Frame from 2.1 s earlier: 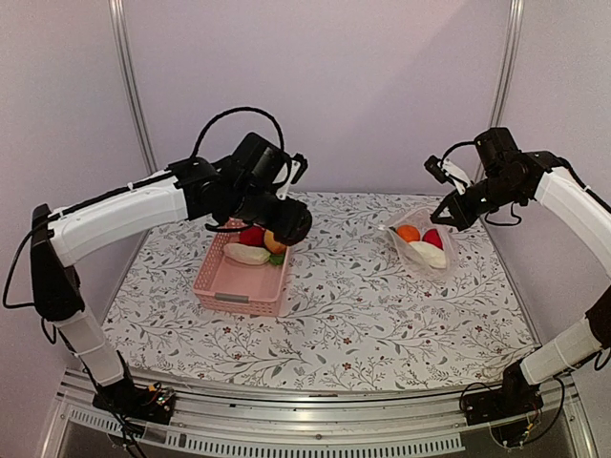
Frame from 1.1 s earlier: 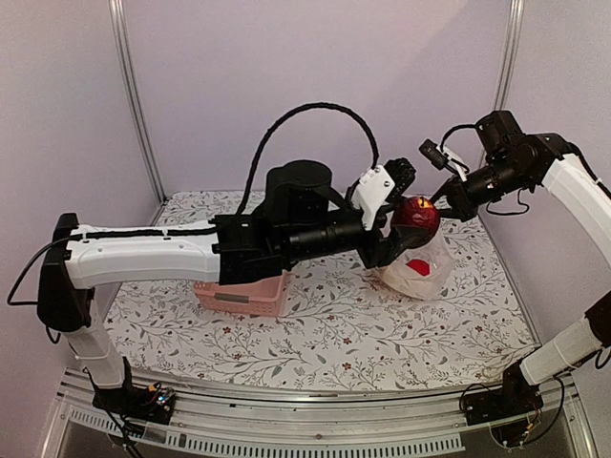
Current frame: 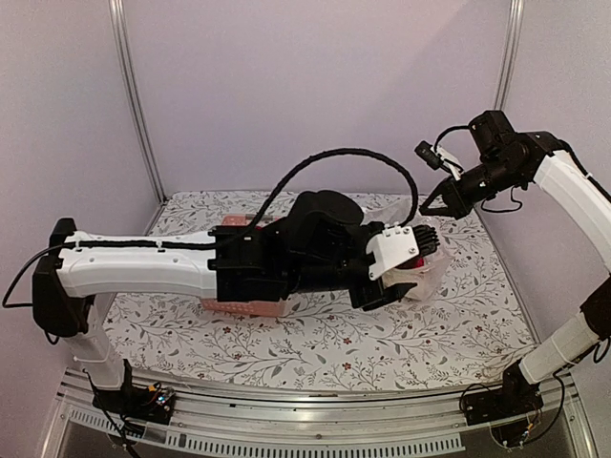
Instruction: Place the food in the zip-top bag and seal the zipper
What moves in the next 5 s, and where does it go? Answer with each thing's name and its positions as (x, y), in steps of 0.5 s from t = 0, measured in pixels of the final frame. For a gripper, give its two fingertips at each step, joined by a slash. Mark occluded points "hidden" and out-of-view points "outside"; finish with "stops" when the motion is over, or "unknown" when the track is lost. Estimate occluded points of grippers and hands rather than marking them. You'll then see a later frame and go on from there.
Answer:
dark red apple: hidden (403, 256) hidden hidden (411, 249) (427, 233) (430, 234) (430, 235) stops
yellow lemon: hidden (277, 237) (277, 237) (277, 237) hidden (278, 239) (278, 239) (277, 242) (277, 242) (278, 237) (280, 214)
clear zip-top bag: (410, 252) (409, 258) (409, 258) (417, 247) (420, 237) (433, 220) (432, 231) (431, 234) stops
pale white vegetable: (406, 284) (409, 290) (411, 291) (411, 285) (417, 276) (433, 259) (433, 264) (432, 266) stops
orange toy vegetable: hidden hidden hidden hidden (396, 262) (413, 244) stops
small red toy fruit: (415, 264) (417, 265) hidden (421, 273) (428, 263) (444, 247) (454, 258) (453, 260) stops
robot's left gripper: (402, 246)/(413, 285) (399, 267)/(401, 295) (407, 260)/(407, 260) (407, 245)/(410, 258) (363, 180)/(396, 211) (256, 222)/(288, 230) (245, 230)/(270, 233) (264, 232)/(288, 232) (265, 235)/(289, 234) (268, 235)/(286, 234) (259, 203)/(278, 202)
robot's right gripper: (421, 211)/(421, 211) (422, 225)/(422, 225) (424, 234)/(427, 229) (436, 222)/(436, 222) (445, 194)/(445, 194) (457, 179)/(457, 179) (447, 202)/(447, 202) (446, 208)/(446, 208) stops

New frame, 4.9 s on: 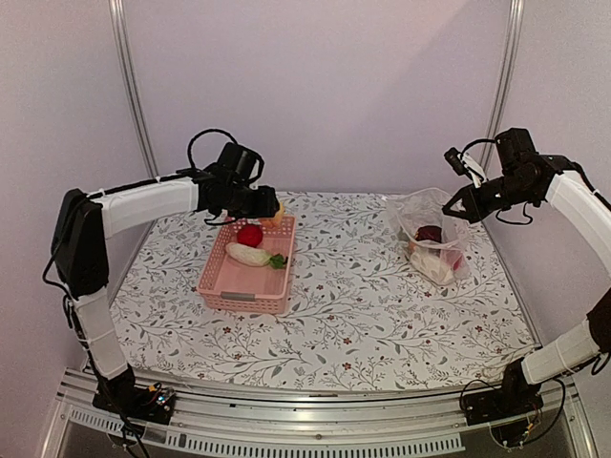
dark red apple: (429, 237) (414, 246) (409, 256) (407, 263) (404, 264) hidden (403, 263) hidden (403, 249) stops
yellow lemon: (272, 213) (341, 223) (394, 237) (401, 256) (390, 271) (389, 278) (386, 275) (388, 269) stops
clear zip-top bag: (430, 237) (423, 250) (417, 263) (414, 265) (413, 264) (415, 265) (413, 254) (412, 248) (409, 249) stops
pale white vegetable: (432, 267) (420, 279) (411, 290) (405, 297) (405, 298) (408, 301) (405, 296) (407, 285) stops
orange toy vegetable: (414, 247) hidden hidden hidden hidden hidden hidden hidden hidden (388, 252) (388, 252)
small red toy fruit: (453, 261) (444, 272) (436, 282) (430, 292) (429, 294) (429, 290) (425, 285) (420, 272) (416, 260) stops
robot's left gripper: (258, 210)/(278, 209) (305, 205)/(325, 213) (398, 225)/(415, 250) (384, 208)/(413, 242) (384, 228)/(399, 267) (389, 255)/(392, 274) (405, 225)/(405, 225) (404, 204)/(409, 219) (364, 218)/(385, 248) (265, 235)/(291, 241) (238, 232)/(261, 232)
robot's right gripper: (444, 211)/(444, 211) (429, 220)/(429, 220) (417, 241)/(417, 241) (422, 229)/(422, 229) (423, 230)/(423, 230) (424, 238)/(424, 238) (438, 195)/(438, 195) (438, 182)/(438, 182) (427, 220)/(427, 220) (426, 223)/(426, 223) (425, 227)/(425, 227)

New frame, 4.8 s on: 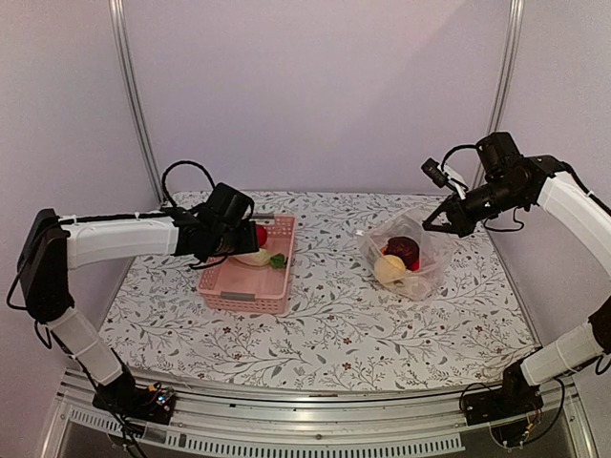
round bright red fruit: (254, 236) (253, 236) (252, 234) (267, 217) (355, 188) (396, 230) (405, 261) (404, 264) (409, 272) (416, 275) (421, 265)
pale white vegetable: (409, 284) (409, 285) (409, 285) (409, 285) (409, 287) (408, 292) (407, 293) (407, 293) (406, 296) (402, 300) (407, 290)
small red toy fruit: (412, 263) (413, 264) (413, 264) (413, 264) (414, 266) (420, 276) (424, 281) (424, 281) (425, 283) hidden hidden
robot's left gripper: (232, 242)/(256, 239) (241, 224)/(265, 230) (243, 232)/(266, 238) (251, 203)/(274, 208) (353, 172)/(378, 192) (405, 215)/(425, 240) (397, 196)/(428, 228) (394, 206)/(407, 247) (407, 266)/(406, 280) (414, 241)/(414, 241) (387, 210)/(398, 249)
robot's right gripper: (425, 226)/(425, 226) (425, 227)/(425, 227) (428, 230)/(428, 230) (428, 230)/(428, 230) (426, 231)/(426, 231) (428, 224)/(428, 224) (429, 223)/(429, 223) (429, 225)/(429, 225) (429, 230)/(429, 230) (436, 214)/(436, 214) (441, 199)/(441, 199)

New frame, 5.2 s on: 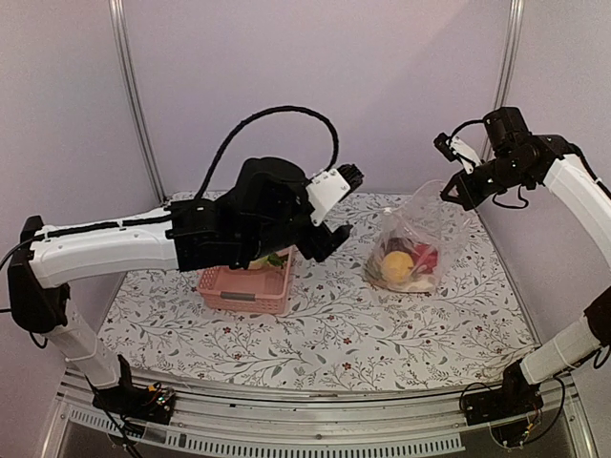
yellow lemon: (397, 267) (396, 269) (396, 270) (396, 271) (395, 272) (395, 275) (395, 277) (395, 278) (395, 278) (395, 279) (388, 277)
round bright red fruit: (424, 259) (422, 262) (422, 262) (422, 263) (421, 264) (421, 265) (421, 266) (421, 266) (421, 266) (421, 267) (417, 270)
white radish with green leaves: (252, 260) (252, 260) (251, 258) (254, 249) (247, 261) (237, 256) (245, 260) (240, 259) (248, 240) (357, 144) (432, 198)
clear zip-top bag: (417, 243) (416, 245) (415, 247) (415, 247) (415, 249) (415, 251) (415, 254) (415, 256) stops
robot's left gripper: (322, 194)/(349, 228) (245, 234)/(264, 250) (249, 249)/(259, 262) (257, 242)/(262, 249) (305, 157)/(310, 162) (295, 176)/(321, 190) (228, 221)/(252, 230) (232, 250)/(256, 257) (242, 242)/(256, 246) (353, 134)/(367, 144) (435, 205)/(443, 222)
robot's right gripper: (442, 197)/(442, 197) (439, 203)/(439, 203) (440, 208)/(440, 208) (439, 208)/(439, 208) (435, 211)/(435, 211) (435, 213)/(435, 213) (434, 217)/(434, 217) (435, 219)/(435, 219) (434, 220)/(434, 220) stops

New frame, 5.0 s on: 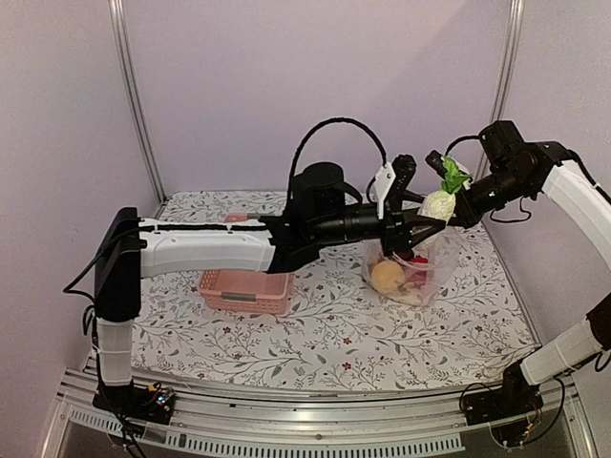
dark red apple: (399, 260) hidden hidden hidden hidden hidden (389, 264) (389, 264) (389, 264) (365, 274) (357, 279)
yellow lemon: (388, 277) (381, 276) (381, 276) hidden (384, 280) (383, 282) (383, 286) (383, 287) (382, 287) (364, 291) (362, 298)
round bright red fruit: (416, 270) (413, 277) (414, 278) (417, 278) (417, 279) (416, 282) (416, 284) (416, 284) (415, 284) (399, 288) (399, 293)
white radish with green leaves: (437, 203) (413, 257) (413, 258) (414, 258) (415, 259) (418, 261) (418, 265) (418, 266) (418, 265) (407, 263) (404, 267)
clear zip-top bag: (411, 258) (409, 258) (409, 258) (409, 259) (410, 259) (411, 261) (411, 261) (411, 262) (411, 262) (394, 262) (390, 268)
pale white vegetable: (405, 294) (401, 298) (401, 298) (401, 298) (400, 297) (401, 303) (404, 306) (404, 307) (404, 307) (382, 315) (380, 321)
robot's left gripper: (435, 207)/(443, 224) (421, 191)/(440, 221) (420, 206)/(428, 241) (408, 251)/(409, 280) (415, 258)/(415, 259) (413, 230)/(415, 245) (333, 227)/(355, 263) (358, 241)/(369, 257) (374, 240)/(374, 240) (381, 222)/(381, 222) (380, 234)/(380, 234)
robot's right gripper: (430, 221)/(430, 221) (431, 219)/(431, 219) (431, 220)/(431, 220) (431, 222)/(431, 222) (432, 224)/(435, 220) (436, 223)/(436, 223) (434, 223)/(434, 223) (431, 227)/(431, 227) (428, 223)/(430, 220) (424, 207)/(425, 199) (401, 244)/(401, 234)

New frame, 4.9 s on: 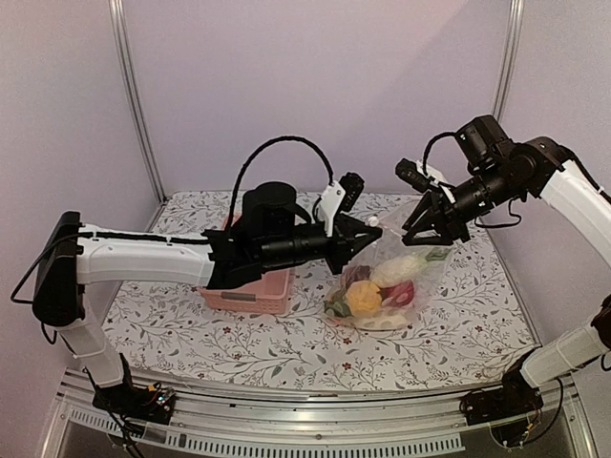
dark red apple: (358, 279) (355, 280) (355, 281) (352, 279) (349, 281) stops
yellow lemon: (363, 298) (360, 299) (359, 300) (352, 299) (349, 301) (349, 299) (346, 298) stops
round bright red fruit: (399, 293) (396, 292) (394, 291) (392, 295) (389, 297) (388, 297) (386, 299) stops
white radish with green leaves: (405, 267) (399, 266) (396, 266) (395, 271) (392, 272) stops
clear zip-top bag: (390, 268) (384, 270) (381, 271) (381, 276) stops
pale white vegetable: (381, 321) (379, 321) (379, 321) (373, 322) (370, 325) (369, 325) (366, 325) stops
robot's left gripper: (381, 234)/(381, 234) (368, 232)/(372, 237) (360, 237)/(360, 237) (352, 241)/(352, 241) (350, 241)/(350, 241) (349, 236)/(349, 237) (346, 234)/(346, 234) (346, 234)/(346, 234) (346, 235)/(346, 235) (346, 234)/(346, 234) (354, 233)/(355, 235)
robot's right gripper: (404, 242)/(404, 232) (390, 233)/(390, 233) (384, 234)/(384, 228) (363, 238)/(360, 219) (348, 232)/(347, 227) (349, 231)/(349, 227) stops

